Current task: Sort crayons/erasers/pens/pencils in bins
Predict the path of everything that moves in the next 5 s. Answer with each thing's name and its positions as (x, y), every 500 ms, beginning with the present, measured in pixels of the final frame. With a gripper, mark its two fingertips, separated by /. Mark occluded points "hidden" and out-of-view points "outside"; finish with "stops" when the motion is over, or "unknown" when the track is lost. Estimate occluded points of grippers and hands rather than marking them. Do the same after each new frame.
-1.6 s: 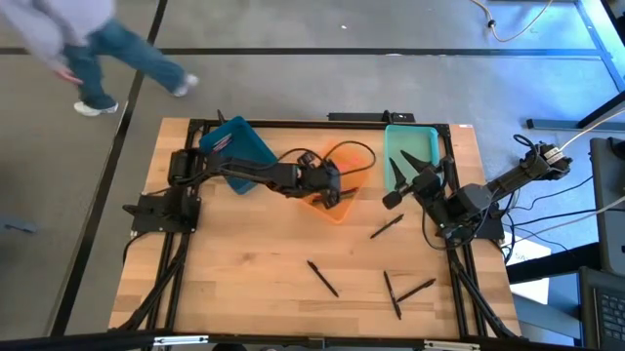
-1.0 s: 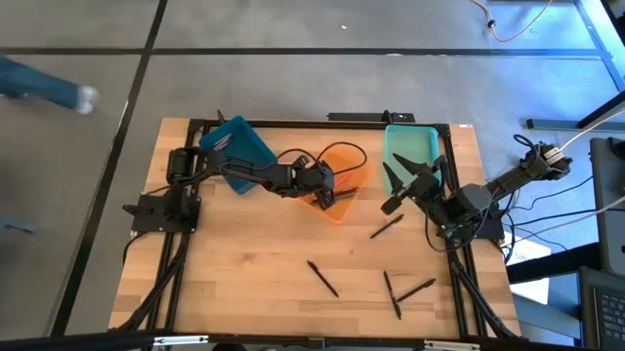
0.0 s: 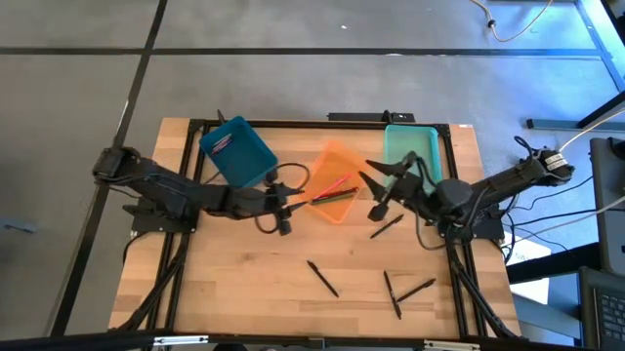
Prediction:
black pen: (387, 226) hidden hidden hidden hidden hidden hidden hidden hidden (403, 166) (403, 166)
robot's left gripper: (305, 191)/(308, 200) (291, 211)/(291, 220) (288, 228)/(287, 237) (289, 228)/(288, 237) (288, 228)/(286, 238) (288, 226)/(287, 235) (288, 226)/(287, 235) (288, 226)/(287, 236) (288, 223)/(288, 232) (286, 218)/(287, 227) (286, 219)/(287, 228)
robot's right gripper: (359, 171)/(366, 160) (327, 194)/(333, 184) (366, 240)/(369, 230) (388, 249)/(388, 238) (386, 237)/(384, 228) (384, 232)/(383, 230) (375, 212)/(374, 209) (396, 144)/(398, 143) (407, 155)/(412, 153) (368, 171)/(376, 165) (323, 247)/(328, 237)

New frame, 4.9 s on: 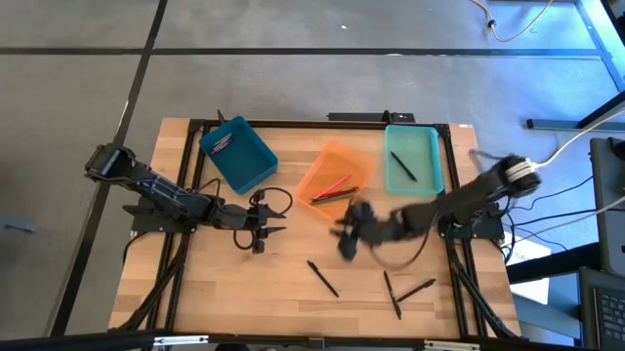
black pen: (323, 279) hidden hidden hidden hidden hidden hidden hidden (335, 249) hidden (400, 172)
robot's right gripper: (330, 232)/(335, 223) (305, 276)/(307, 265) (315, 273)/(318, 263) (314, 268)/(313, 260) (323, 270)/(316, 268) (327, 267)/(320, 265) (331, 268)/(324, 266) (333, 263)/(332, 262) (345, 249)/(344, 247) (377, 171)/(378, 169) (413, 162)/(415, 161)

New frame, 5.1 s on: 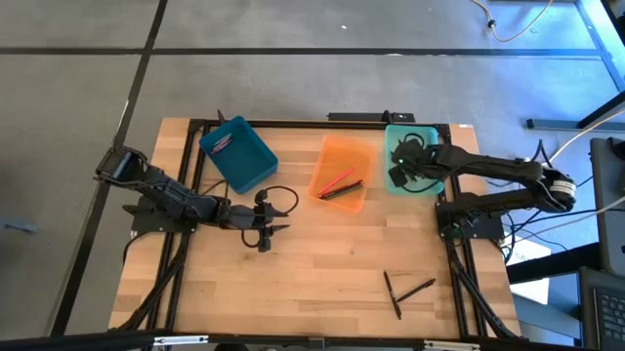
robot's left gripper: (289, 217)/(290, 225) (287, 205)/(289, 213) (287, 206)/(289, 214) (322, 243)/(320, 251) (368, 272)/(363, 279) (378, 272)/(372, 279) (352, 255)/(347, 262) (323, 228)/(321, 237) (286, 200)/(289, 208) stops
robot's right gripper: (410, 163)/(412, 162) (408, 167)/(416, 163) (393, 168)/(400, 162) (372, 145)/(378, 140) (363, 159)/(367, 153) (388, 215)/(390, 209) (402, 260)/(403, 254) (414, 289)/(414, 282) (423, 296)/(423, 289) (415, 290)/(414, 285) (413, 266)/(413, 262)

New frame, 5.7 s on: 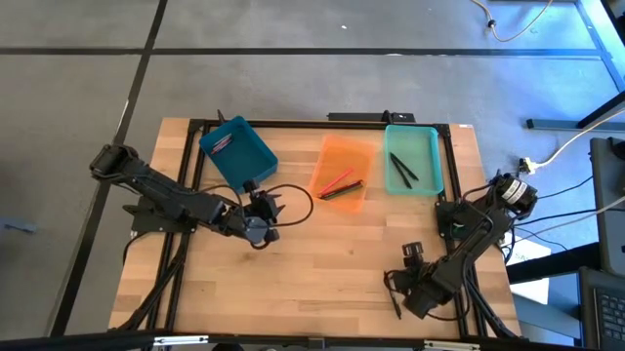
black pen: (393, 294) (393, 294) (393, 294) (393, 294) (393, 294) (393, 294) (393, 294) (393, 294) (394, 302) (395, 306) (410, 297)
robot's left gripper: (281, 196)/(285, 204) (282, 195)/(286, 203) (282, 194)/(286, 203) (286, 198)/(289, 206) (285, 201)/(288, 209) (287, 203)/(290, 211) (287, 209)/(290, 217) (287, 211)/(289, 219) (288, 210)/(290, 219) stops
robot's right gripper: (410, 278)/(407, 266) (407, 271)/(406, 268) (388, 248)/(387, 246) (382, 162)/(384, 160) (403, 160)/(408, 157) (396, 159)/(405, 153) (377, 204)/(384, 199) (393, 271)/(400, 266) (390, 283)/(401, 275) (393, 284)/(399, 278) (378, 259)/(378, 259)

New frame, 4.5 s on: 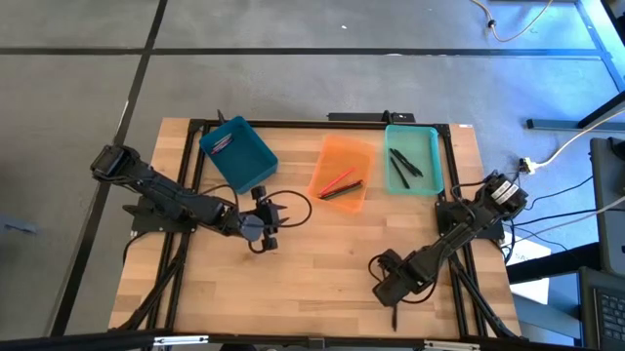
black pen: (395, 306) (411, 297) (422, 290) hidden hidden hidden hidden hidden hidden hidden hidden
robot's right gripper: (393, 283)/(399, 278) (376, 256)/(376, 256) (382, 253)/(384, 247) (402, 290)/(404, 278) (413, 298)/(413, 288) (418, 291)/(418, 282) (414, 292)/(414, 287) (411, 288)/(412, 283) (391, 273)/(391, 271) (371, 234)/(372, 232) (398, 172)/(401, 171)

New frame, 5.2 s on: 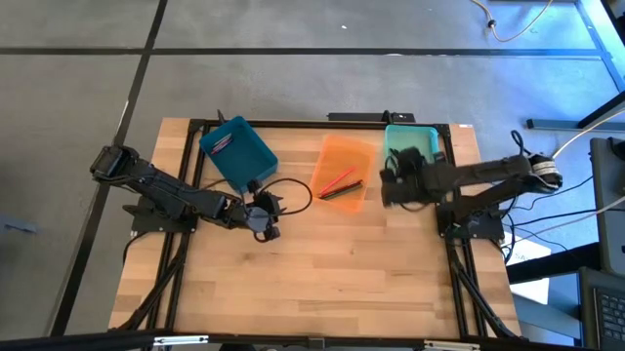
robot's left gripper: (284, 199)/(287, 207) (275, 196)/(278, 204) (289, 180)/(291, 188) (268, 159)/(271, 168) (251, 177)/(251, 180) (239, 170)/(239, 171) (238, 177)/(238, 177) (243, 186)/(243, 186) stops
robot's right gripper: (405, 157)/(408, 156) (406, 150)/(410, 148) (388, 147)/(401, 142) (333, 158)/(338, 148) (337, 185)/(337, 184) (364, 176)/(364, 176) (388, 182)/(388, 182) (398, 189)/(398, 189) (401, 193)/(401, 193) (394, 194)/(394, 194) (396, 172)/(397, 170)

